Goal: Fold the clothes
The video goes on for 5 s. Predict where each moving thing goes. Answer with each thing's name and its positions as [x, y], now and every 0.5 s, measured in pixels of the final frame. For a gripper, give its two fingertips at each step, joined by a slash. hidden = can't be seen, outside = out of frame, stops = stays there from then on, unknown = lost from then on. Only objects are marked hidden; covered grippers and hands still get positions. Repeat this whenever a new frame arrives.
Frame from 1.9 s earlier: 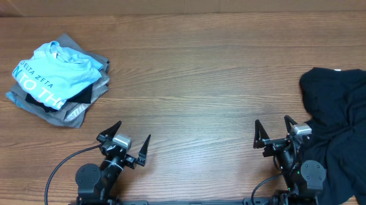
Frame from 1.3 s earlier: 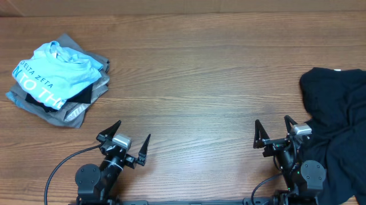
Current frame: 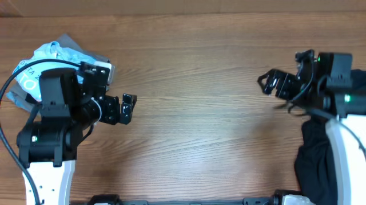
black t-shirt: [339, 136] [322, 126] [306, 117] [270, 112] [263, 114] [257, 114] [250, 113] [222, 109] [212, 107] [216, 106] [217, 106]
robot's left gripper: [103, 91]/[135, 98] [107, 92]/[138, 98] [107, 91]/[138, 97] [68, 68]/[109, 73] [118, 66]/[149, 75] [182, 84]/[182, 84] [161, 89]/[161, 89] [116, 80]/[117, 80] [115, 73]/[117, 73] [113, 74]/[123, 74] [112, 76]/[125, 75]
robot's right gripper: [260, 81]/[285, 90] [302, 79]/[321, 94] [284, 85]/[284, 85] [159, 121]/[165, 119] [228, 68]/[244, 72] [275, 86]/[275, 86] [277, 86]/[277, 86] [293, 94]/[293, 94] [301, 83]/[301, 83] [305, 60]/[307, 65] [302, 91]/[314, 103]

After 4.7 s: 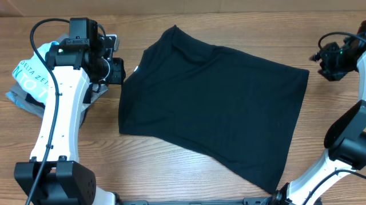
black t-shirt: [217, 106] [217, 106] [217, 106] [217, 106] [204, 110] [196, 113] [202, 112] [213, 109] [216, 108] [200, 114] [189, 117]
robot's left gripper: [113, 76]/[124, 75] [112, 75]/[125, 75] [113, 71]/[126, 71] [135, 99]/[135, 99] [129, 128]/[129, 128] [113, 143]/[115, 142] [109, 114]/[115, 111] [129, 108]/[137, 108] [128, 118]/[128, 118] [106, 138]/[106, 138] [100, 126]/[106, 122]
robot's right gripper: [311, 62]/[320, 73] [304, 90]/[311, 97] [309, 84]/[310, 85] [318, 49]/[322, 55] [305, 63]/[310, 70] [286, 74]/[291, 78] [274, 86]/[274, 86] [301, 72]/[303, 75] [310, 43]/[313, 46] [297, 55]/[300, 57] [268, 107]/[268, 107]

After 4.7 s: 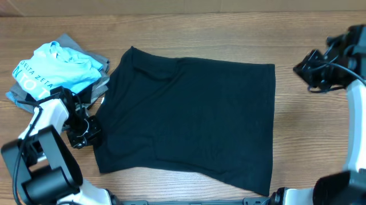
robot's left gripper: [100, 142]/[100, 142] [97, 115]/[104, 111] [98, 115]/[106, 111] [89, 111]/[102, 106] [113, 127]/[134, 125] [115, 140]/[132, 137] [115, 136]/[130, 134] [123, 138]/[123, 138] [106, 130]/[125, 126] [111, 126]/[126, 122] [118, 136]/[128, 133]
robot's right gripper: [292, 74]/[294, 76] [265, 107]/[265, 107] [273, 82]/[273, 82] [295, 58]/[300, 65] [287, 80]/[295, 89] [267, 99]/[279, 108] [264, 102]/[277, 112] [265, 102]/[278, 111] [266, 102]/[281, 113] stops

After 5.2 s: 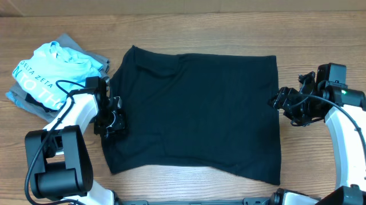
black t-shirt: [193, 112] [193, 112] [193, 112] [193, 112] [193, 112] [193, 112] [193, 112] [193, 112] [193, 112] [193, 111] [194, 104]
robot's left gripper: [117, 134]/[127, 132] [122, 135]/[122, 135] [120, 135]/[124, 134] [123, 130]/[123, 130] [122, 122]/[123, 122] [122, 122]/[122, 122] [122, 121]/[122, 121] [122, 121]/[122, 121] [122, 121]/[122, 121] [122, 121]/[122, 121] [119, 112]/[119, 112]
robot's right gripper: [268, 103]/[284, 113] [268, 103]/[284, 113] [269, 104]/[285, 114] [269, 104]/[285, 114] [285, 129]/[299, 145] [271, 148]/[282, 165] [266, 163]/[274, 179] [268, 175]/[268, 175] [261, 173]/[265, 181] [262, 175]/[262, 175] [272, 151]/[272, 152]

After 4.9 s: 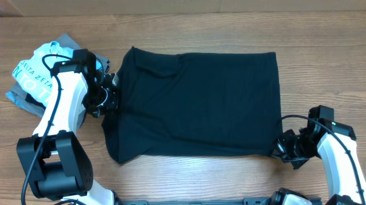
black t-shirt: [194, 105] [194, 102] [195, 97] [196, 96] [196, 96] [196, 96] [201, 98] [202, 99] [201, 98] [204, 99] [207, 100]
robot's left gripper: [119, 112]/[119, 112] [119, 110]/[119, 110] [122, 82]/[122, 82] [114, 87]/[127, 87] [115, 110]/[128, 109] [110, 117]/[124, 115] [109, 114]/[124, 112] [122, 116]/[137, 115] [127, 115]/[127, 115] [110, 113]/[128, 113] [128, 88]/[143, 88]
robot's right gripper: [272, 154]/[272, 154] [268, 130]/[268, 130] [271, 118]/[271, 118] [275, 106]/[284, 117] [276, 134]/[288, 146] [280, 133]/[287, 141] [287, 144]/[287, 144] [287, 144]/[287, 144] [286, 142]/[287, 142] [291, 145]/[291, 145] [294, 146]/[294, 146]

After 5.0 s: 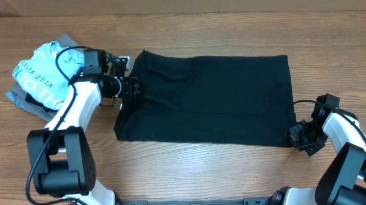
robot's left gripper: [128, 88]/[143, 88] [150, 71]/[151, 72] [151, 79]/[163, 81] [167, 82]/[182, 90] [170, 90]/[172, 91] [177, 88]/[177, 88] [170, 84]/[182, 92] [148, 69]/[161, 71] [164, 75]/[173, 75] [168, 62]/[168, 62] [165, 68]/[165, 68]
robot's right gripper: [294, 146]/[294, 146] [294, 146]/[294, 146] [288, 140]/[296, 150] [288, 118]/[299, 134] [283, 121]/[293, 135] [284, 121]/[295, 136] [284, 121]/[295, 136] [285, 118]/[297, 132] [285, 118]/[296, 132] [295, 95]/[307, 107] [290, 75]/[299, 88]

